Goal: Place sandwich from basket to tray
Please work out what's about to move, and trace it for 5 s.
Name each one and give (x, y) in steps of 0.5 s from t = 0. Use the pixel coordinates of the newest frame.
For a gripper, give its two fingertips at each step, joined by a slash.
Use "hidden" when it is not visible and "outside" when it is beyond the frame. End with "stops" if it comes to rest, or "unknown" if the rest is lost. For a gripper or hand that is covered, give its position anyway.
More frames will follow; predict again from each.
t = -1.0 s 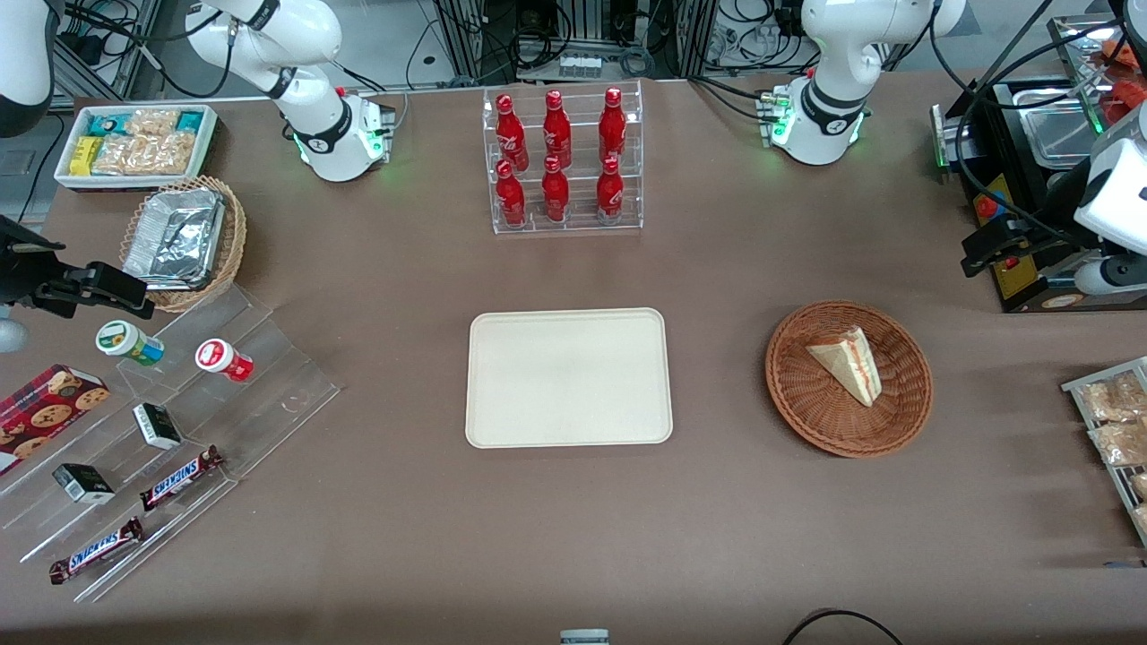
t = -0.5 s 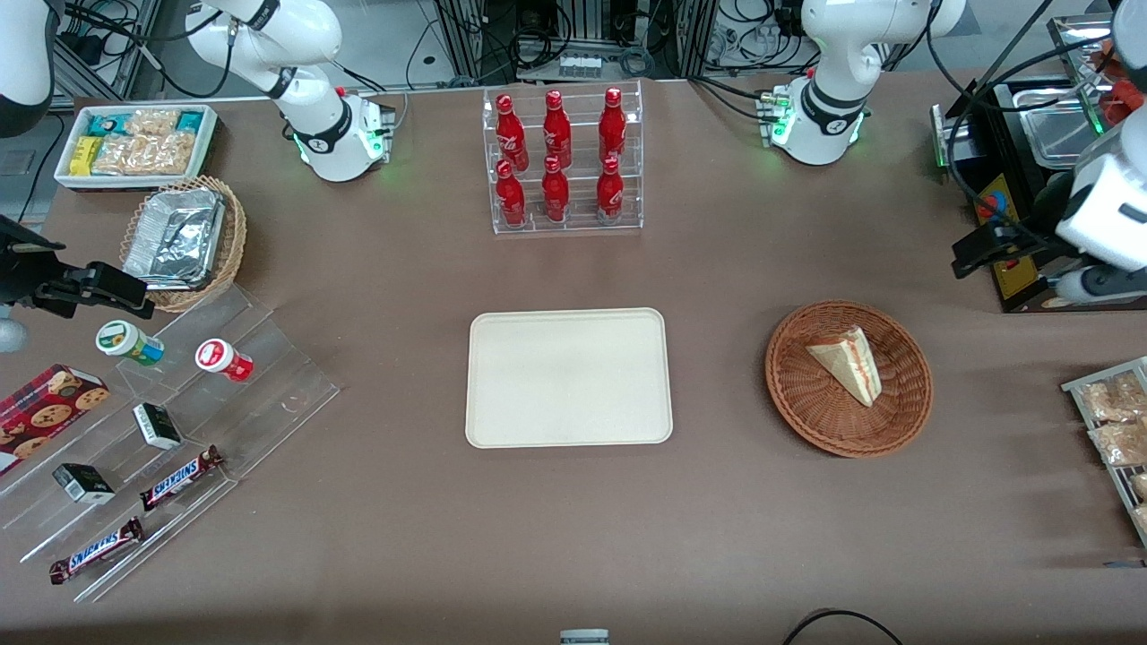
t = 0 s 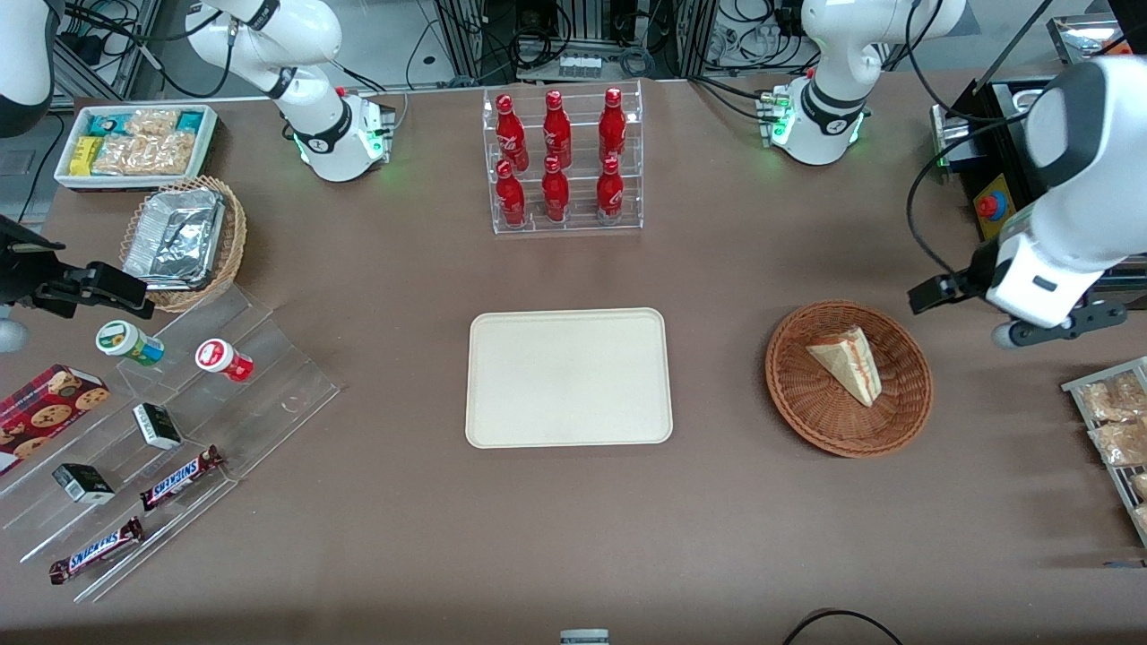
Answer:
triangular sandwich: (849, 364) (849, 364) (849, 364) (849, 364) (849, 364) (849, 364) (845, 366) (806, 360) (741, 366) (673, 375) (605, 385)
gripper: (916, 308)/(976, 292) (886, 336)/(932, 309) (867, 342)/(908, 315) (852, 355)/(890, 327) (839, 363)/(876, 335) (830, 363)/(862, 338) (837, 359)/(849, 350) (811, 338)/(820, 335) (708, 327)/(717, 325) (636, 338)/(645, 338) (607, 360)/(615, 360)

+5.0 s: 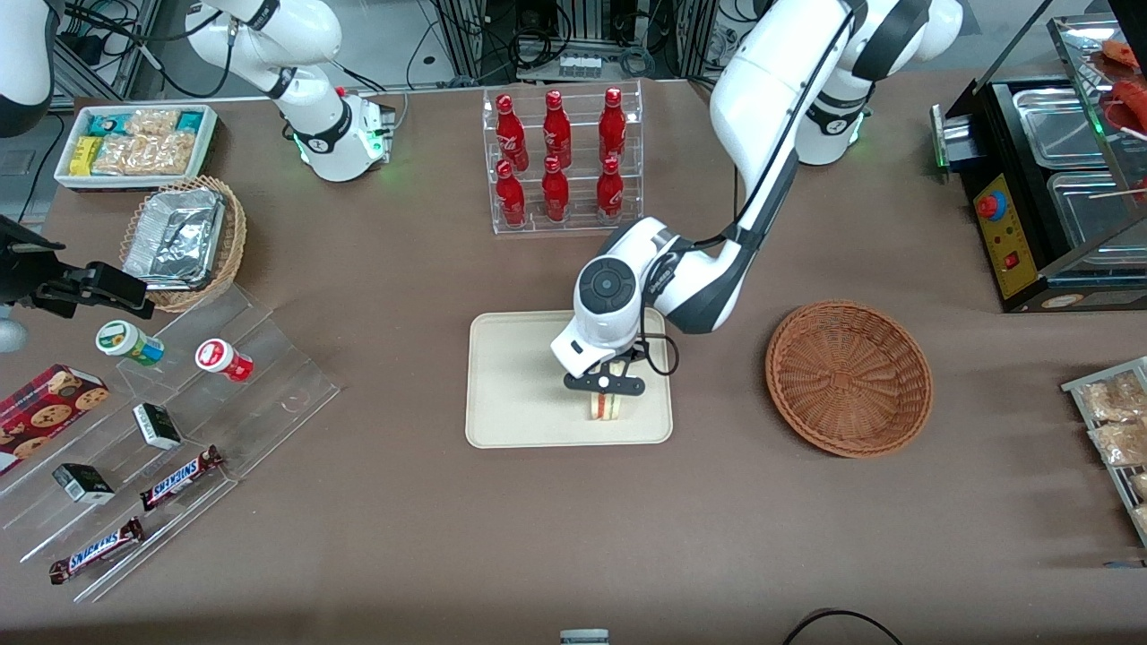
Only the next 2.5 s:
gripper: (607, 360)/(615, 361) (592, 366)/(614, 368) (576, 372)/(626, 376) (627, 400)/(682, 398) (717, 398)/(777, 396) (810, 375)/(874, 373)

